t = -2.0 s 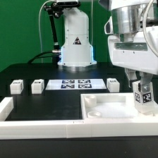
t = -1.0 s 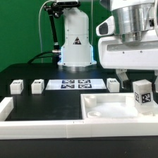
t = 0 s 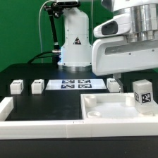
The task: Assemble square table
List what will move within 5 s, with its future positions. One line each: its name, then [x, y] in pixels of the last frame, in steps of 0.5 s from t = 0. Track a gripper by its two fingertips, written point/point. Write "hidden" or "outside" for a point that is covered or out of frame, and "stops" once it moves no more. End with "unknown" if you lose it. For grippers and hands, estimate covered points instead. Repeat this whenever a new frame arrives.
gripper: [128, 93]/outside [132, 93]/[156, 89] [137, 92]/[150, 90] [137, 92]/[151, 90] [137, 91]/[150, 92] [141, 90]/[149, 92] [144, 89]/[149, 92] [140, 90]/outside [136, 91]/outside [135, 92]/outside [132, 94]/outside

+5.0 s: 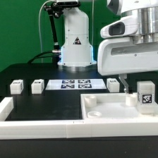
gripper: [132, 94]/outside [140, 93]/[154, 92] [139, 93]/[153, 92] [139, 92]/[151, 93] [140, 91]/[151, 94] [134, 91]/outside [132, 92]/outside [133, 92]/outside [133, 93]/outside [140, 93]/[152, 91] [139, 92]/[153, 92]

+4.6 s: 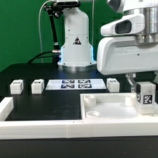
gripper: [140, 93]/[153, 91] [139, 92]/[153, 92] [140, 92]/[153, 93] [143, 91]/[152, 94] [142, 90]/[154, 95] [136, 90]/outside [132, 92]/outside [132, 93]/outside [134, 93]/outside [140, 93]/[152, 92] [139, 93]/[153, 92]

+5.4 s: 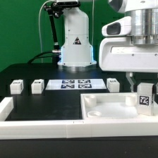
gripper: [139, 92]/[153, 93] [141, 92]/[150, 94] [142, 91]/[148, 94] [142, 91]/[150, 95] [135, 90]/outside [134, 91]/outside [134, 92]/outside [135, 94]/outside [142, 94]/[155, 93] [140, 94]/[154, 94] [139, 93]/[152, 94]

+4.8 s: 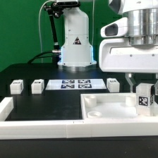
white table leg with tags: [145, 101] [145, 101] [146, 101] [147, 101] [147, 101] [147, 101] [147, 101] [147, 101] [147, 101] [145, 101] [140, 101]
white square tabletop: [120, 110] [120, 110] [120, 110] [120, 110] [120, 110] [120, 110] [120, 110] [120, 110] [120, 110] [119, 110] [115, 109]
gripper: [139, 93]/[153, 94] [140, 92]/[150, 94] [143, 92]/[149, 95] [145, 91]/[149, 96] [142, 90]/[154, 97] [137, 91]/outside [131, 92]/outside [131, 93]/outside [131, 94]/outside [139, 93]/[153, 93] [135, 93]/[149, 94]

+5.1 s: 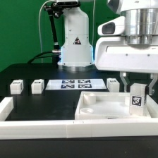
white table leg with tags: [138, 101] [133, 101] stops
gripper: [133, 92]/[147, 94] [126, 92]/[142, 94] [121, 82]/[152, 84] [121, 83]/[151, 85] [115, 75]/[146, 75] [113, 75]/[144, 75] [114, 71]/[142, 70] [113, 72]/[139, 72] [112, 75]/[135, 75] [109, 77]/[131, 77] [107, 78]/[128, 77]

